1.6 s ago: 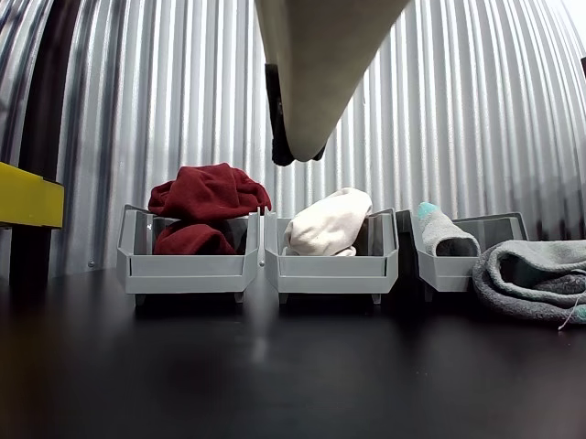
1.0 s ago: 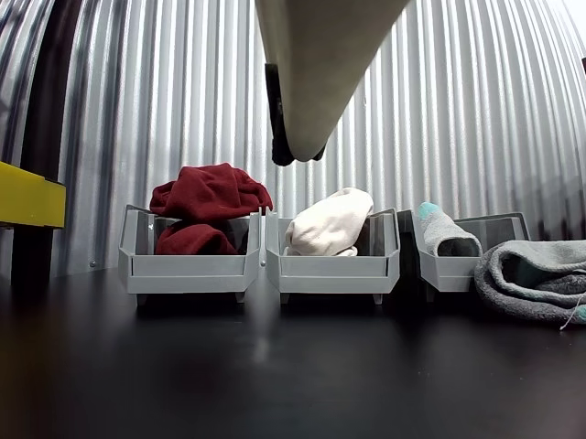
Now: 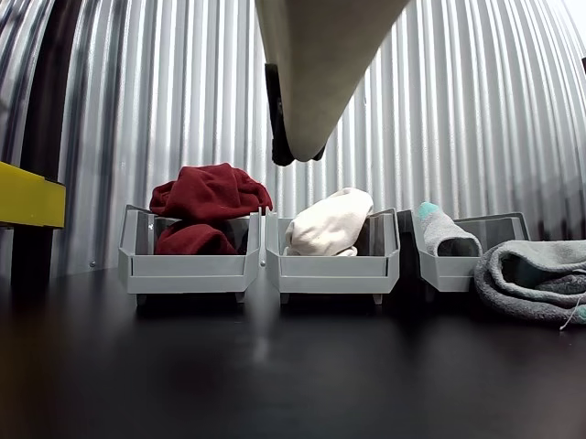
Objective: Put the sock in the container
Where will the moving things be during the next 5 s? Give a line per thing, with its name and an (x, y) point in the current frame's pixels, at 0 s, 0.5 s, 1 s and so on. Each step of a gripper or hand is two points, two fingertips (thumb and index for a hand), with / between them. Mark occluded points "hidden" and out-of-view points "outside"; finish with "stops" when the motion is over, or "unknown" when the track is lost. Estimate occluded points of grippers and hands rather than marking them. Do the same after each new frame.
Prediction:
rolled gray sock with teal patches: (547, 281) (485, 278) (424, 276) (375, 274) (343, 273) (311, 272) (295, 271) (279, 271) (263, 271) stops
white robot gripper: (304, 161)/(284, 165) outside outside outside outside (299, 80)/(287, 81) (298, 125)/(287, 126) (297, 170)/(287, 171) (296, 215)/(287, 216) (296, 227)/(283, 210) (297, 256)/(281, 227)
operator's hand: outside outside outside outside outside outside outside outside (539, 217)/(544, 221) (548, 219)/(554, 224) (548, 226)/(552, 231)

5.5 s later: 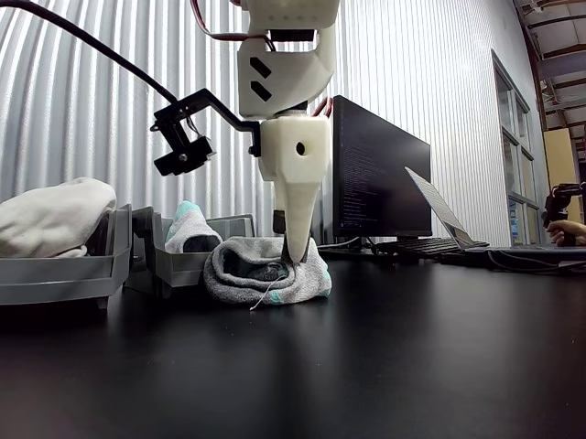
rolled gray sock with teal patches: (267, 271) (267, 268) (271, 266) (272, 235) (273, 197) (274, 163) (275, 162) (276, 193) (277, 212) stops
white robot gripper: (297, 262)/(281, 233) (296, 285)/(283, 256) (296, 284)/(288, 275) (296, 251)/(290, 249) (297, 212)/(290, 211) (296, 175)/(290, 175) (294, 173)/(289, 172) (294, 205)/(289, 202) (294, 226)/(289, 222) (294, 235)/(288, 224) (294, 250)/(284, 215)
operator's hand: (548, 229)/(552, 234) (552, 233)/(557, 239) (552, 230)/(556, 237) (558, 217)/(563, 221) (567, 202)/(573, 201) outside outside outside outside outside outside

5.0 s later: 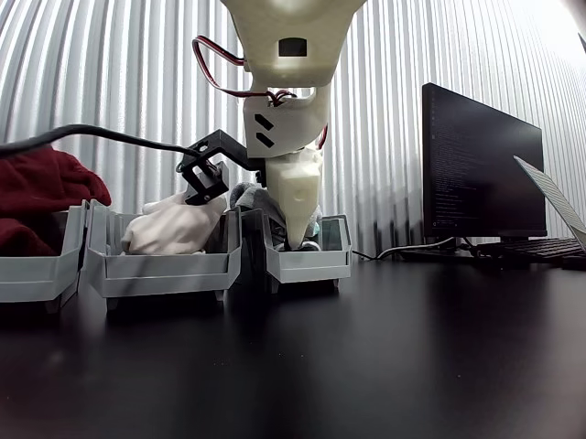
rolled gray sock with teal patches: (277, 215) (278, 215) (289, 215) (297, 215) (297, 215) (313, 215) (334, 216) stops
white robot gripper: (294, 250)/(284, 215) (295, 217)/(282, 178) (295, 182)/(284, 167) (296, 157)/(287, 157) (297, 131)/(287, 132) outside outside outside (305, 50)/(284, 57) (303, 137)/(285, 143) (303, 134)/(285, 139)

